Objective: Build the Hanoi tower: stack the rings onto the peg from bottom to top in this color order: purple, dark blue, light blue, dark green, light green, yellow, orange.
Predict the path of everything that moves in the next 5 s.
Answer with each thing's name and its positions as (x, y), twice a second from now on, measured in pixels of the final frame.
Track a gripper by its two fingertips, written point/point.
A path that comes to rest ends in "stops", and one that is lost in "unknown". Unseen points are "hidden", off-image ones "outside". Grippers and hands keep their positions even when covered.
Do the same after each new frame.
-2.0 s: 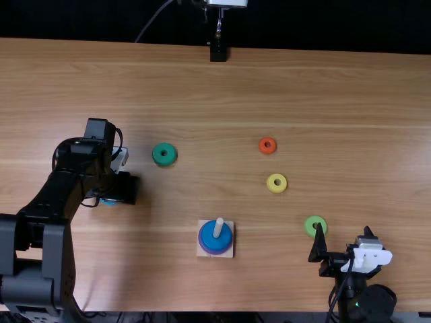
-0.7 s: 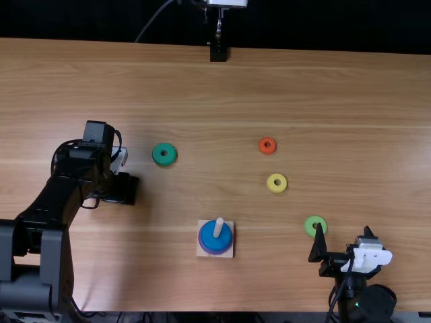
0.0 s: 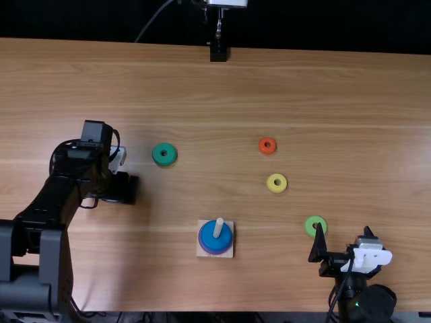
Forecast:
robot's left gripper: (93, 193)/(131, 197) (94, 183)/(132, 186) (95, 180)/(133, 183) (95, 180)/(133, 184) (94, 189)/(132, 192) (100, 192)/(126, 194) (101, 199)/(127, 200) (102, 188)/(132, 192) (133, 191)/(164, 198) (167, 203)/(198, 211) (183, 217)/(215, 226)

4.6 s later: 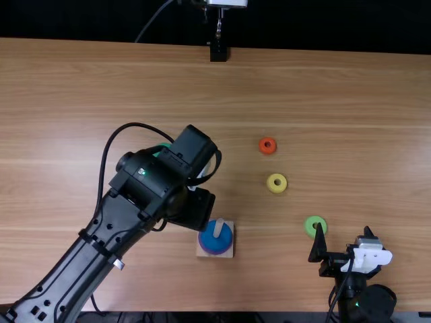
robot's left gripper: (171, 207)/(203, 216) (186, 218)/(218, 228) (194, 221)/(225, 231) (202, 213)/(234, 222) (206, 216)/(237, 226) (206, 216)/(237, 227) (203, 220)/(234, 230) (198, 222)/(236, 234) (198, 215)/(241, 229) (185, 171)/(229, 178) (147, 152)/(187, 163)

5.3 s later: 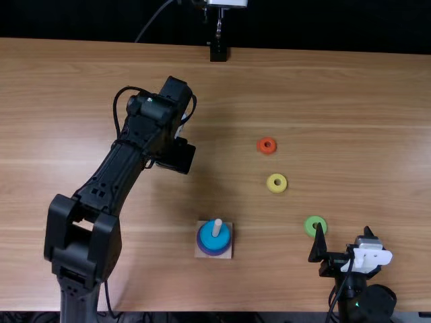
robot's left gripper: (141, 156)/(180, 167) (142, 144)/(179, 152) (142, 146)/(179, 154) (141, 149)/(178, 157) (142, 147)/(176, 154) (150, 144)/(172, 148) (145, 147)/(174, 153) (143, 152)/(177, 158) (143, 154)/(176, 160) (149, 153)/(172, 157) (149, 154)/(172, 158)

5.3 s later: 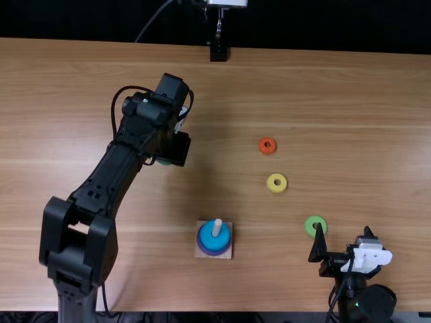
dark green ring: (164, 154) hidden hidden hidden hidden hidden hidden hidden hidden (215, 232) (215, 232)
robot's left gripper: (153, 152)/(178, 157) (149, 170)/(177, 176) (175, 191)/(205, 197) (190, 205)/(220, 211) (196, 217)/(226, 223) (199, 221)/(229, 228) (203, 223)/(232, 231) (203, 222)/(233, 230) (200, 220)/(239, 230) (192, 211)/(236, 221) (170, 148)/(217, 155)

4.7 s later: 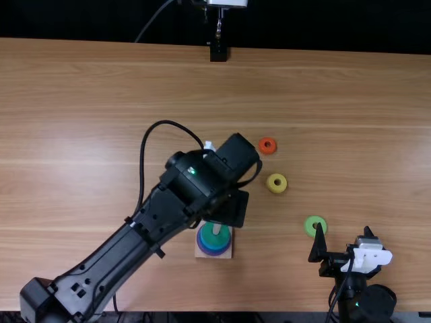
robot's left gripper: (187, 202)/(232, 210) (145, 131)/(192, 135) (89, 128)/(136, 130) (69, 183)/(115, 182) (67, 221)/(113, 221) (72, 227)/(115, 228) (84, 222)/(128, 233) stops
robot's right gripper: (319, 224)/(363, 226) (319, 224)/(363, 226) (319, 224)/(363, 226) (319, 224)/(363, 226) (319, 224)/(363, 226) (319, 224)/(363, 226) (319, 224)/(363, 226) (319, 224)/(363, 226) (319, 224)/(363, 226) (318, 224)/(363, 226) (332, 218)/(378, 225)

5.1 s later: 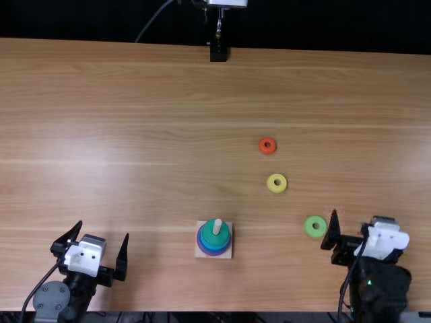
robot's right gripper: (334, 209)/(382, 216) (324, 186)/(371, 188) (312, 201)/(355, 200) (296, 205)/(336, 212) (293, 211)/(332, 217) (292, 214)/(330, 220) (291, 216)/(329, 223) (292, 218)/(329, 225) (300, 217)/(326, 222) (302, 217)/(324, 221) (300, 218)/(326, 224)

